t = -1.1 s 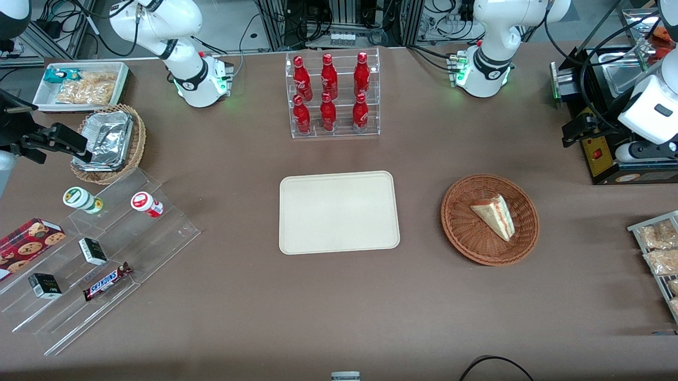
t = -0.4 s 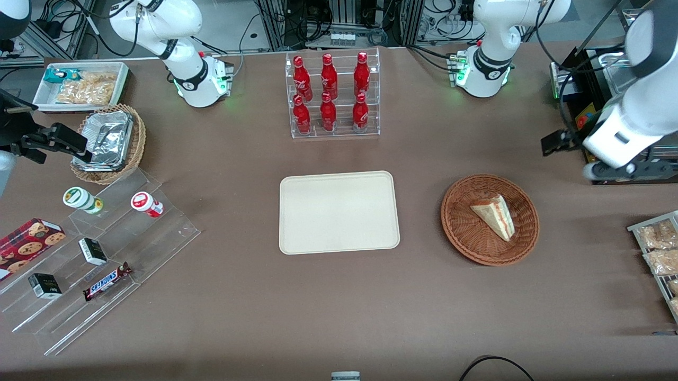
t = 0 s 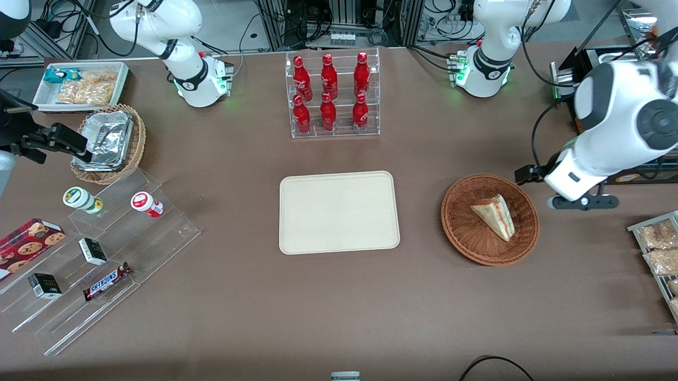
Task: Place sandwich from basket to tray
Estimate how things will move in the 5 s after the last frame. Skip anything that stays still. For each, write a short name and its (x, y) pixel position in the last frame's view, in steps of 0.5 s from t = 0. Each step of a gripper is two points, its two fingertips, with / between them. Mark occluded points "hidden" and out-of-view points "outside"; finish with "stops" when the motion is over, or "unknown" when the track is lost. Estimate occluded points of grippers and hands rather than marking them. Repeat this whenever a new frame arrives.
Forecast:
triangular sandwich: (495, 216) (495, 216) (495, 216) (495, 216) (495, 216) (494, 216) (481, 215) (458, 215) (415, 220) (371, 221) (357, 218)
gripper: (522, 181)/(558, 180) (502, 197)/(534, 192) (494, 205)/(518, 190) (493, 214)/(511, 193) (489, 217)/(505, 197) (490, 213)/(497, 203) (489, 204)/(494, 201) (460, 203)/(466, 201) (412, 207)/(417, 206) (368, 209)/(372, 208) (346, 202)/(351, 201)

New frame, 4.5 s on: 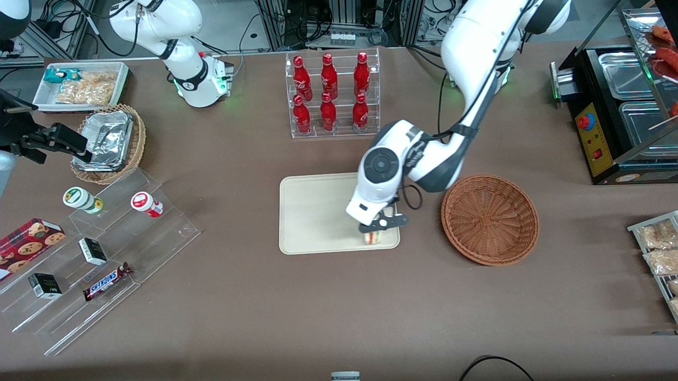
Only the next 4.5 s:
triangular sandwich: (372, 221) (358, 218) (344, 215) stops
gripper: (370, 209)/(375, 208) (347, 202)/(351, 201) (341, 200)/(345, 199) (338, 203)/(344, 202) (324, 206)/(349, 199) (358, 212)/(387, 200) (400, 218)/(429, 203) (442, 212)/(474, 199) (503, 184)/(538, 174) (532, 158)/(572, 154)

